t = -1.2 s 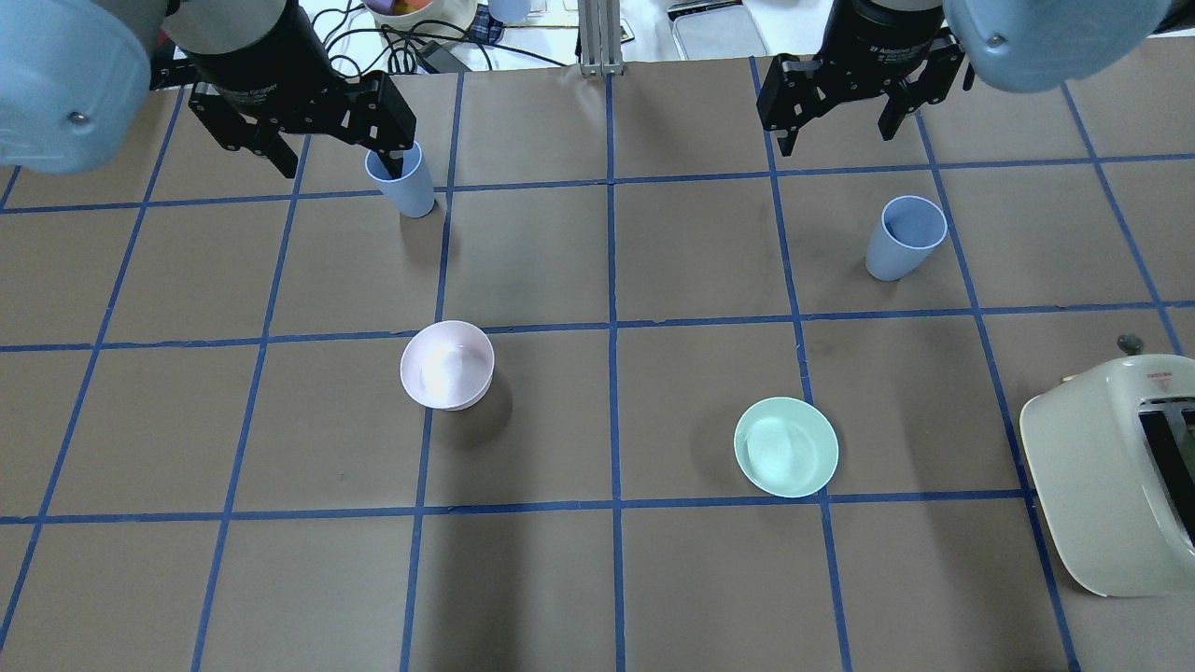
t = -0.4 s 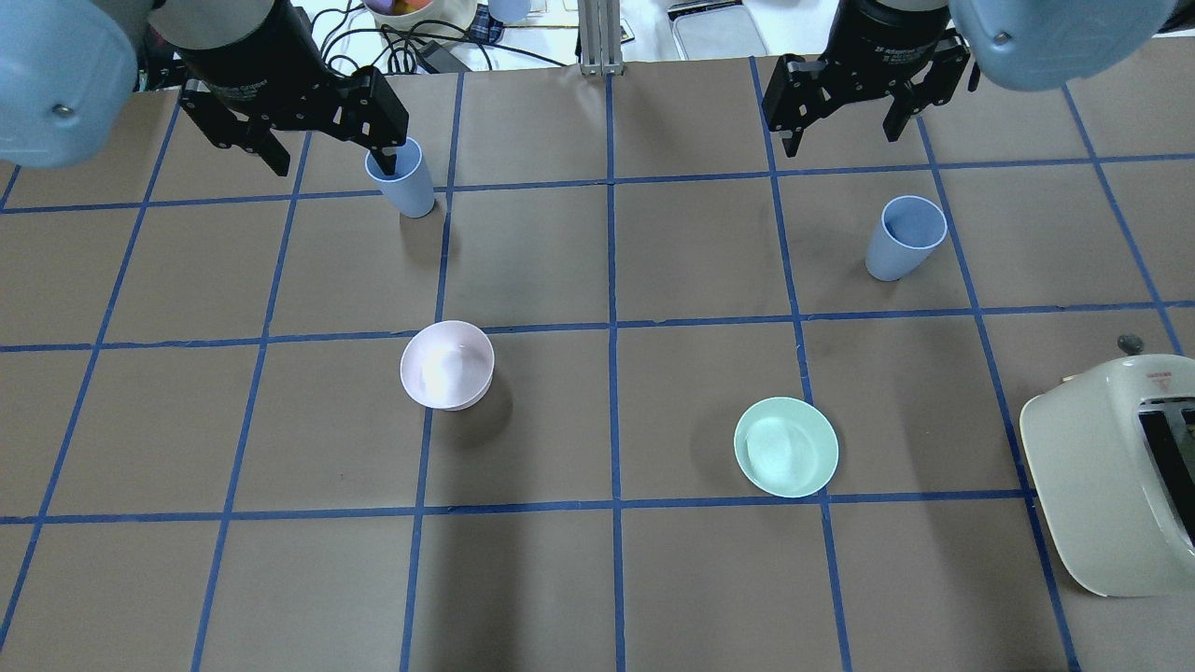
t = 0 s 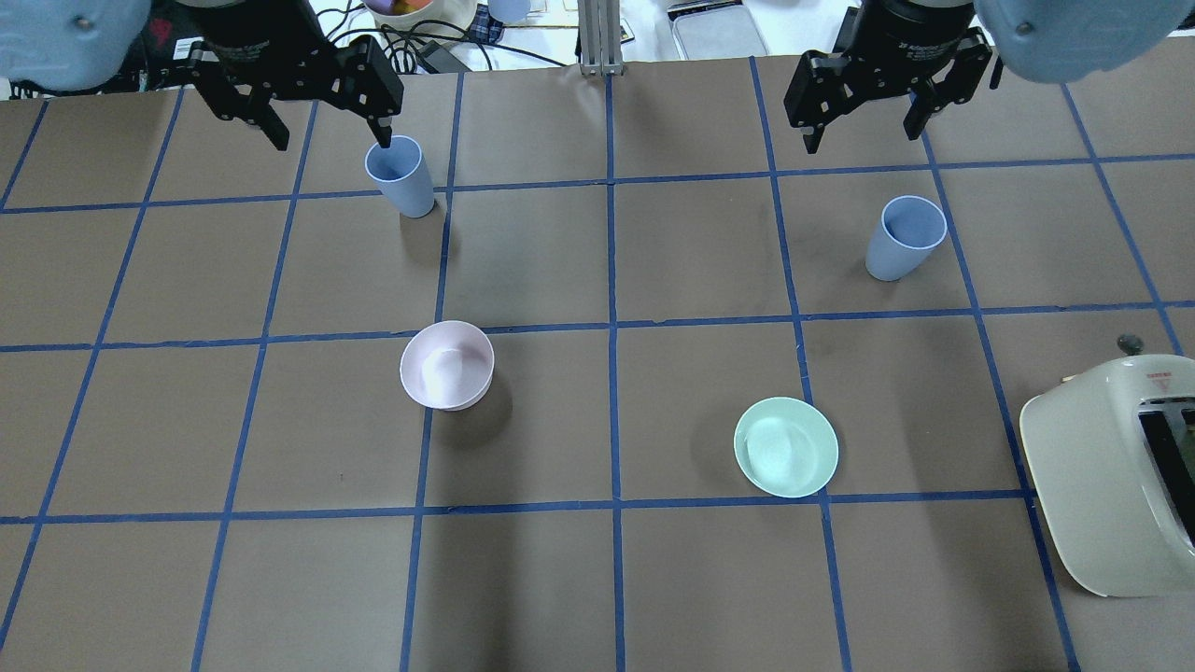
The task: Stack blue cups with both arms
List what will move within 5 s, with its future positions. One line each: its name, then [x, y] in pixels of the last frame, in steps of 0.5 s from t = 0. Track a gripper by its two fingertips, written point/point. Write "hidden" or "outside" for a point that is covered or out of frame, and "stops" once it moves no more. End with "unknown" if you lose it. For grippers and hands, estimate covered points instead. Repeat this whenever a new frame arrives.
blue cup: [401, 175] [401, 175] [401, 175] [401, 175] [403, 175] [411, 173] [474, 179] [557, 210] [607, 245] [607, 256] [607, 256]
blue cup: [906, 237] [906, 237] [906, 237] [905, 237] [903, 233] [907, 213] [914, 197] [914, 187] [910, 181] [898, 181] [851, 179]
robot's left gripper: [294, 141]/[386, 138] [346, 111]/[423, 109] [380, 133]/[446, 134] [383, 124]/[441, 132] [390, 152]/[442, 158] [422, 164]/[428, 164] [485, 158]/[488, 158] [616, 202]/[619, 202] [633, 227]/[637, 227] [619, 227]/[638, 225] [529, 157]/[605, 148]
robot's right gripper: [815, 147]/[906, 136] [884, 165]/[966, 158] [901, 219]/[972, 216] [896, 249]/[954, 246] [922, 244]/[928, 244] [929, 219]/[933, 219] [936, 203]/[940, 202] [943, 187]/[947, 186] [937, 186]/[941, 186] [928, 187]/[931, 186] [879, 184]/[883, 183]

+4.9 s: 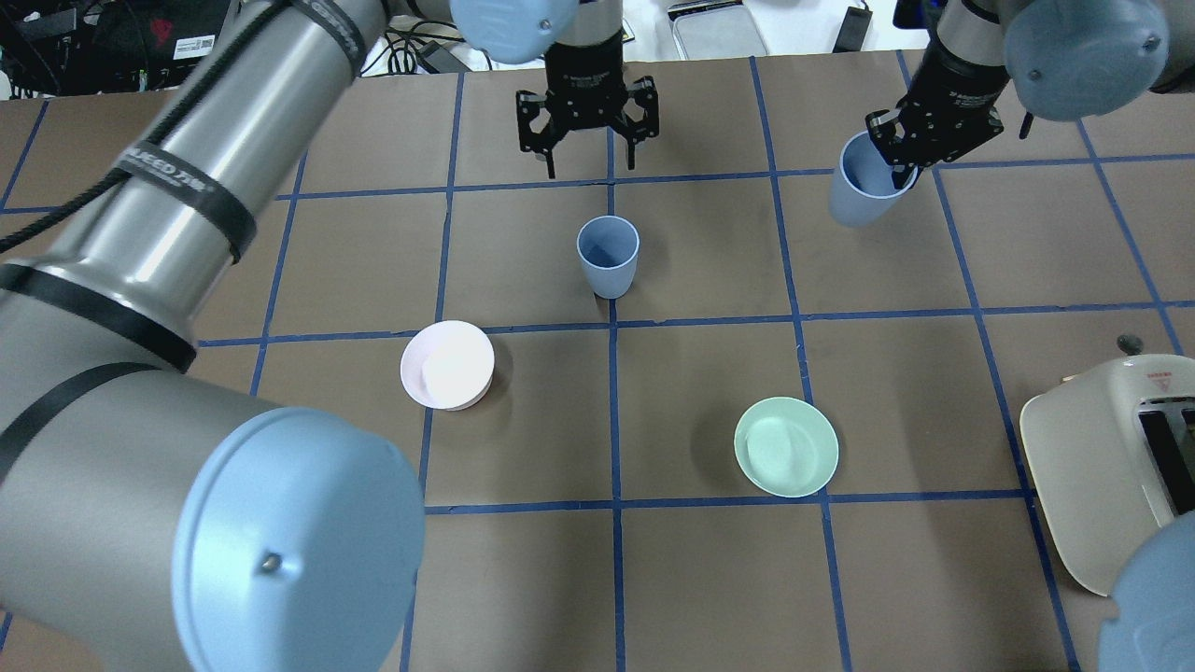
blue cup: [870, 177] [746, 187] [669, 207] [599, 224] [598, 226] [601, 229] stops
robot's left gripper: [549, 169]/[618, 161] [397, 97]/[490, 87] [357, 124]/[446, 115] [335, 159]/[431, 154] [281, 188]/[376, 187] [283, 189]/[377, 188] [284, 188]/[377, 187] stops
robot's right gripper: [893, 184]/[897, 184] [771, 197]/[775, 198] [664, 216]/[668, 216] [628, 231]/[632, 232] [626, 236]/[630, 236] [631, 234]/[636, 235] [647, 172]/[709, 180] [748, 141]/[833, 139] [796, 193]/[891, 184] stops

